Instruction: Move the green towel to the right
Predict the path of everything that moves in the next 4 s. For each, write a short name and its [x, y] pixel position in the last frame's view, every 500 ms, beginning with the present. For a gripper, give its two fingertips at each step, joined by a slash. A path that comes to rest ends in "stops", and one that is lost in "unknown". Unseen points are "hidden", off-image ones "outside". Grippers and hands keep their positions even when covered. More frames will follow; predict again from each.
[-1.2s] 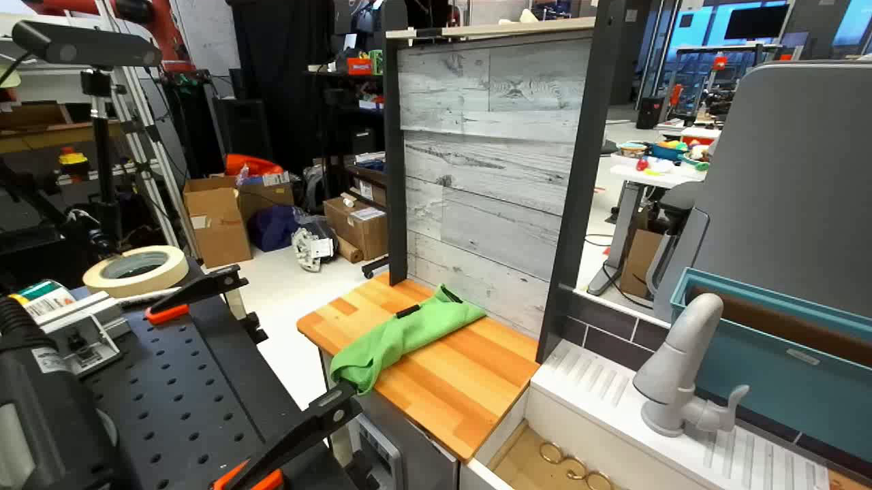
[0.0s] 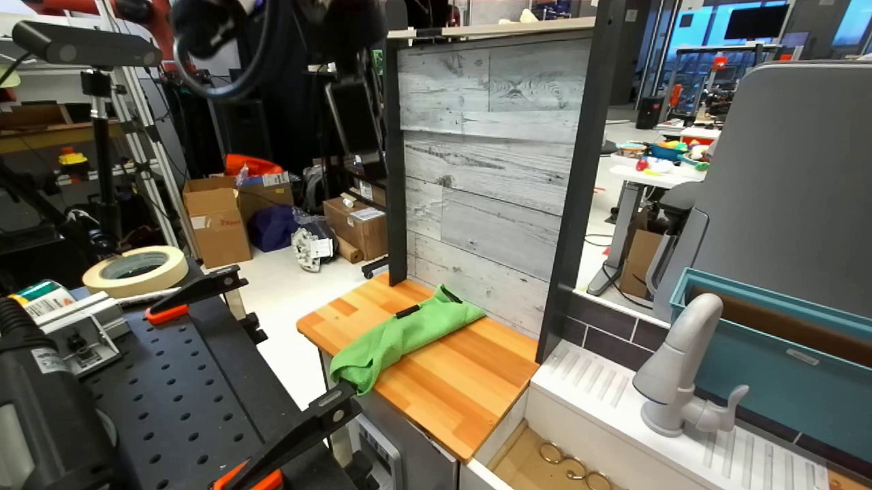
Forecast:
green towel: [403, 336] [403, 336] [403, 336] [403, 337] [404, 339] [412, 351] [427, 368] [453, 393] [465, 400]
gripper: [379, 178]/[379, 140] [372, 261]/[394, 223] [388, 298]/[418, 264] [392, 334]/[424, 302] [396, 343]/[428, 313] [392, 352]/[428, 326] [412, 375]/[451, 348] [437, 411]/[479, 381] [449, 393]/[489, 362]

